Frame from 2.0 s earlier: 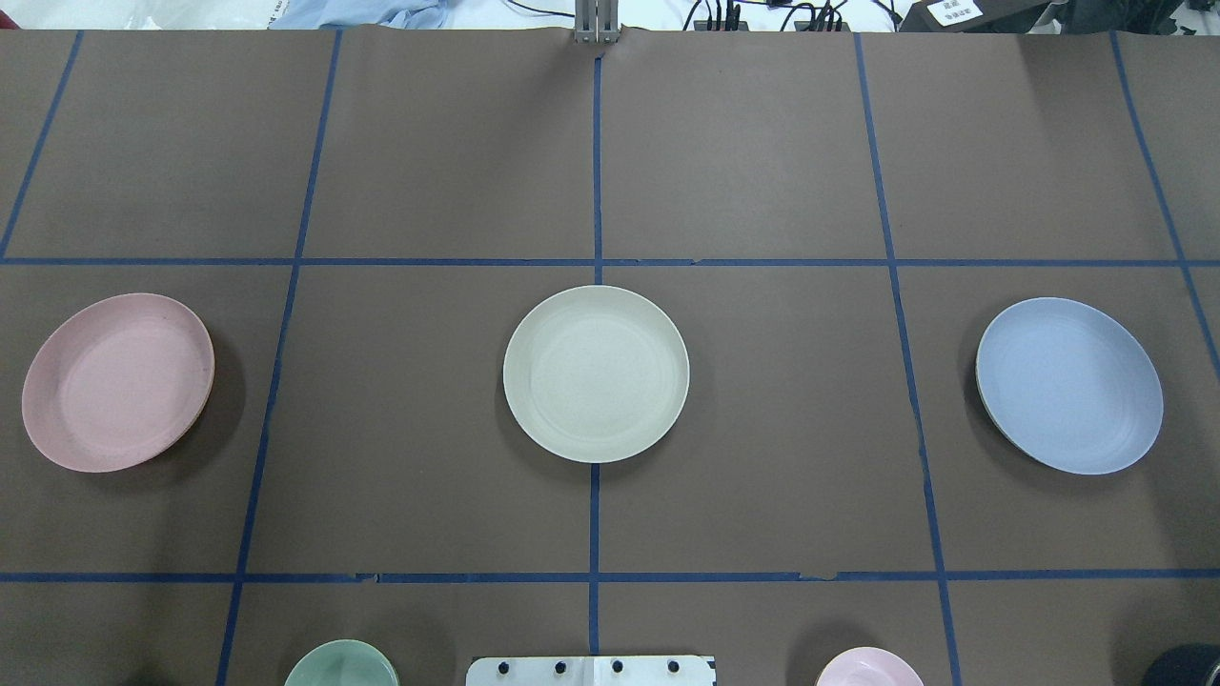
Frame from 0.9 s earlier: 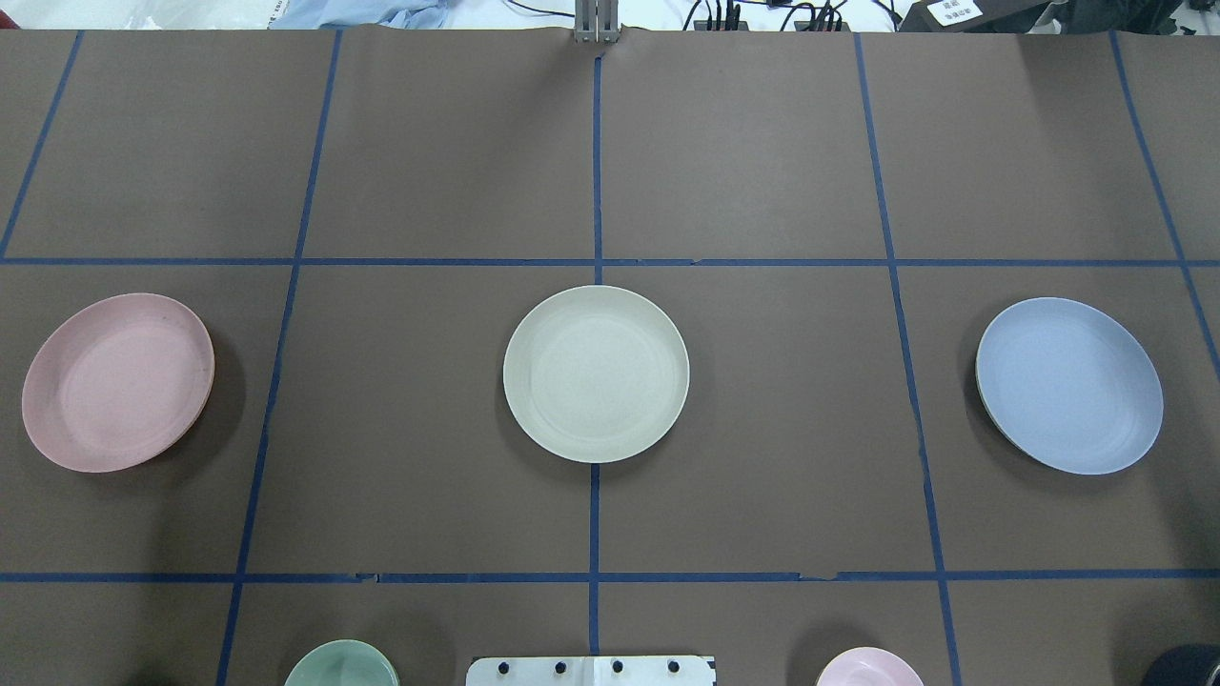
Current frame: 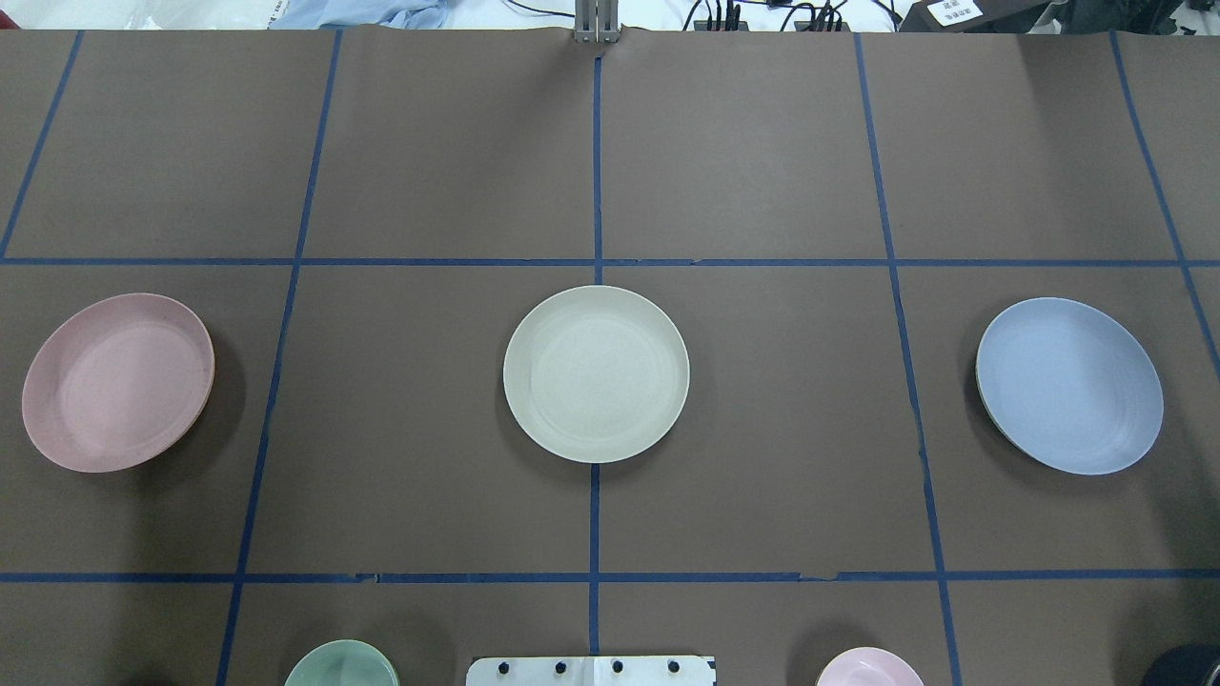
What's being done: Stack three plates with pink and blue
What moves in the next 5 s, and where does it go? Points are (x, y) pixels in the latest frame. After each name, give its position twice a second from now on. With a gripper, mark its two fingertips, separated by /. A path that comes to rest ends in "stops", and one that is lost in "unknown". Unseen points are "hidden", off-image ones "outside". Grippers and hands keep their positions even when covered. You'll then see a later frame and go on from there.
pink plate: (118, 381) (118, 381) (118, 381) (127, 381) (145, 382) (210, 354) (342, 304) (509, 318) (583, 342) (587, 353) (592, 364)
robot's left gripper: outside outside/(10, 329) (14, 362)/(59, 363) (42, 371)/(52, 371) (63, 372)/(65, 372) (112, 344)/(114, 344) (241, 287)/(244, 286) (436, 325)/(439, 325) (492, 351)/(495, 350) (493, 357)/(512, 352) (419, 340)/(491, 337)

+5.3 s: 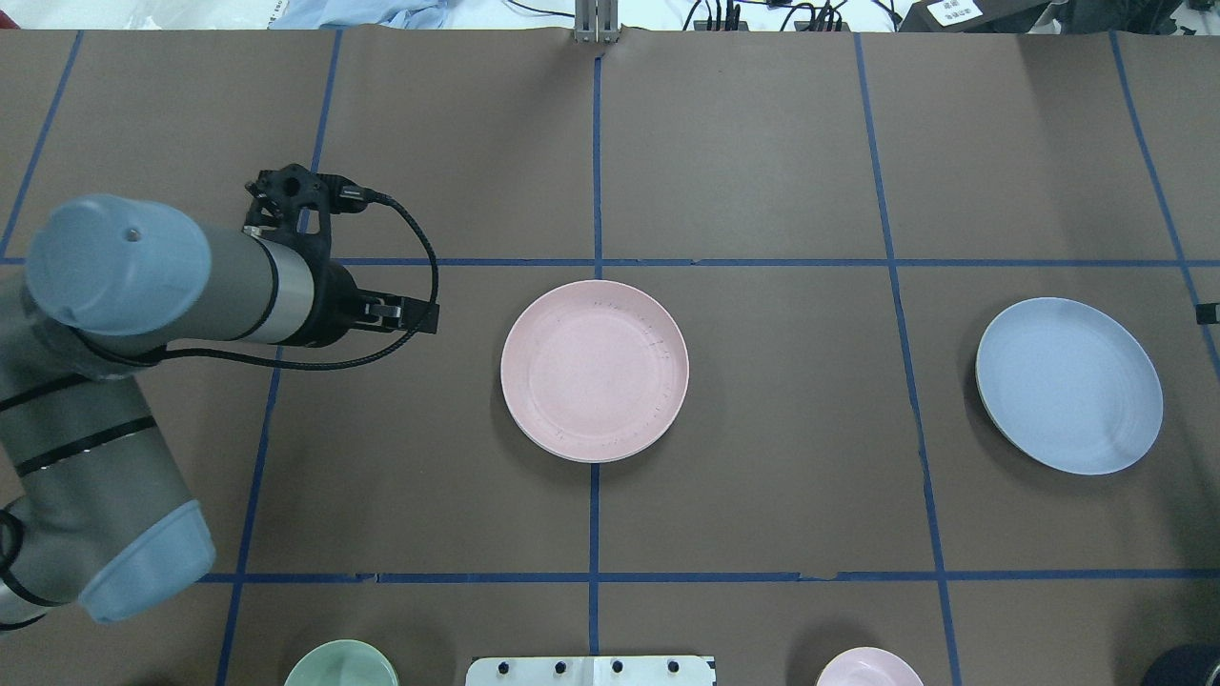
light blue plate: (1069, 385) (1069, 385) (1069, 385) (1079, 404) (1034, 382) (948, 291) (837, 221) (735, 289) (633, 358) (598, 373) (595, 370)
robot's left gripper: (353, 312)/(429, 321) (308, 291)/(385, 306) (307, 291)/(384, 305) (306, 292)/(383, 305) (306, 292)/(383, 306) (303, 291)/(380, 305) (198, 225)/(276, 252) outside/(30, 185) outside outside outside
robot's right gripper: (1195, 315)/outside (1142, 371)/(1203, 369) (1138, 393)/(1173, 391) (1150, 398)/(1154, 398) (1120, 375)/(1123, 374) (1041, 300)/(1043, 301) (923, 237)/(925, 238) (748, 293)/(751, 294) (694, 374)/(698, 375) (683, 335)/(734, 345) (805, 220)/(884, 223)

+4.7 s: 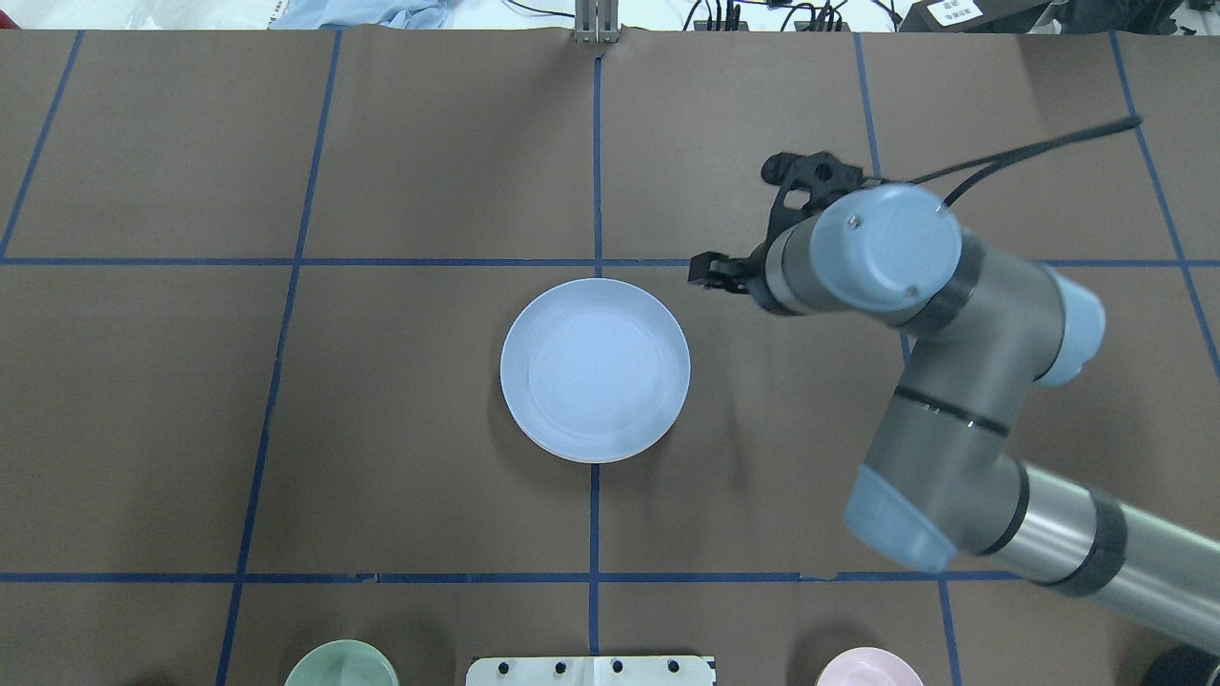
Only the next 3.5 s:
robot's right gripper: (712, 284)/(780, 296) (916, 189)/(995, 181) outside outside outside stops

